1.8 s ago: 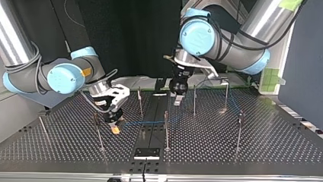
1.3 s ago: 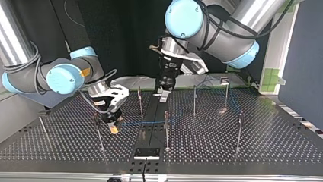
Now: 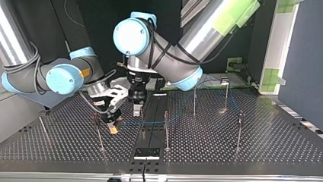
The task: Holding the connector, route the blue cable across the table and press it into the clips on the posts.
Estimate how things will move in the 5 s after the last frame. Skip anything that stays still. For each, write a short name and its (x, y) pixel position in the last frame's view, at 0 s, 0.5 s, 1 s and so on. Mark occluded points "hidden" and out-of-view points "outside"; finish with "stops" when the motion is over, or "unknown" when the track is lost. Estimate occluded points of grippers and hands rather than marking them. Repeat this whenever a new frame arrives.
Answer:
robot's left gripper: (136, 110) (140, 121) (147, 125) (149, 130) (151, 128) (153, 128) (154, 120) (152, 117) (152, 109) (155, 101) (157, 89)
robot's right gripper: (118, 126) (118, 126) (117, 126) (117, 126) (117, 126) (118, 126) (121, 121) (122, 110) (123, 100) (123, 89) (123, 83)

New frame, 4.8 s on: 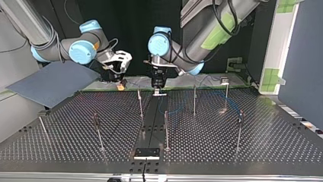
blue cable with connector: (179, 102) (177, 101) (176, 99) (174, 99) (174, 100) (173, 100) (172, 101) (171, 101) (169, 102) stops
robot's left gripper: (156, 93) (158, 83) (161, 74) (155, 81) (153, 89) (155, 95) (155, 100) (156, 103) (154, 99) (147, 84) (130, 77)
robot's right gripper: (123, 84) (123, 81) (120, 83) (120, 84) (116, 87) (114, 87) (109, 93) (103, 95) (97, 97) (93, 98) (88, 100)

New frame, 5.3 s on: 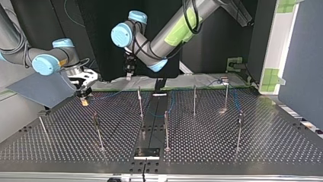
robot's left gripper: (129, 76) (128, 86) (124, 87) (124, 95) (119, 100) (117, 100) (113, 101) (104, 108) (108, 114) (110, 113) (109, 118)
robot's right gripper: (89, 100) (89, 100) (89, 100) (90, 100) (90, 100) (87, 103) (75, 114) (69, 115) (68, 118) (69, 118) (67, 121)

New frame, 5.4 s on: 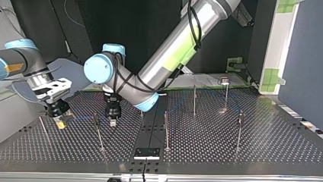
robot's left gripper: (113, 124) (116, 126) (115, 119) (111, 110) (104, 110) (118, 115) (123, 116) (127, 111) (133, 102) (138, 93) (144, 85)
robot's right gripper: (67, 121) (66, 124) (64, 125) (65, 125) (66, 125) (67, 125) (69, 125) (70, 125) (71, 124) (72, 124) (75, 124)

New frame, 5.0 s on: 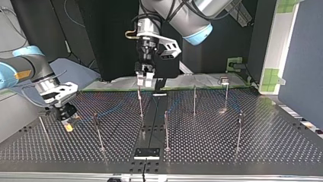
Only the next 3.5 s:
robot's left gripper: (144, 85) (150, 78) (155, 68) (161, 59) (169, 49) (174, 42) stops

